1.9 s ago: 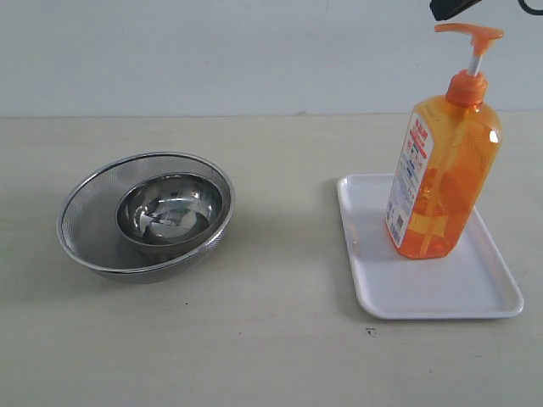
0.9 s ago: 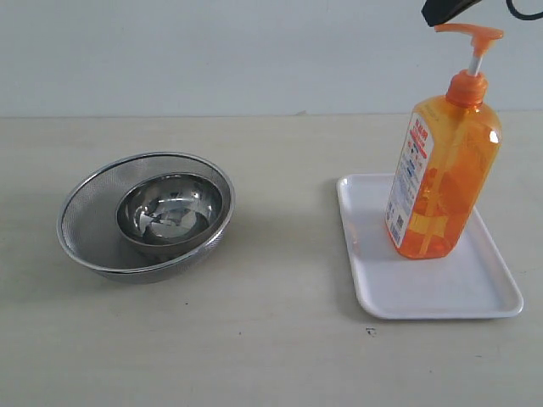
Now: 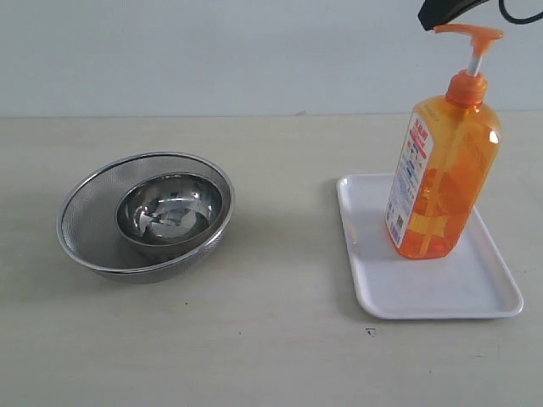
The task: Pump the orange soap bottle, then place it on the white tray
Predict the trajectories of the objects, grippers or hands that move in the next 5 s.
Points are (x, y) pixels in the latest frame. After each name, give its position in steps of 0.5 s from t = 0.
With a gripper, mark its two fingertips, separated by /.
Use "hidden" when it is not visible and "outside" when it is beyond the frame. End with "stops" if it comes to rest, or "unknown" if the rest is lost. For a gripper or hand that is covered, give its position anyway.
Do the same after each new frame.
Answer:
robot's right gripper: (423, 19)/(423, 19) (428, 35)/(428, 35) (428, 18)/(428, 18) (432, 40)/(432, 40) (441, 29)/(441, 29) (460, 34)/(460, 34) (457, 32)/(457, 32) (466, 34)/(466, 34) (473, 35)/(473, 35) (478, 36)/(478, 36) (461, 31)/(461, 31)

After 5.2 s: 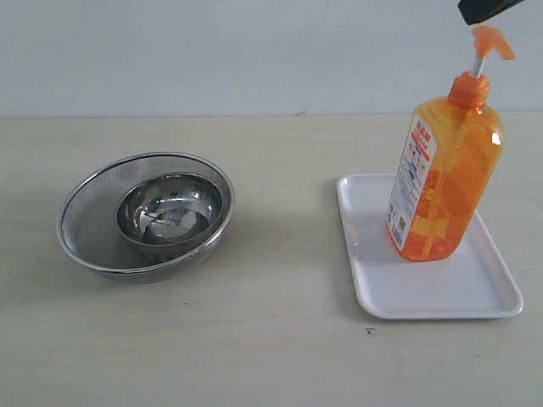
robot's right gripper: (467, 6)/(467, 6) outside outside outside outside outside outside outside outside outside outside

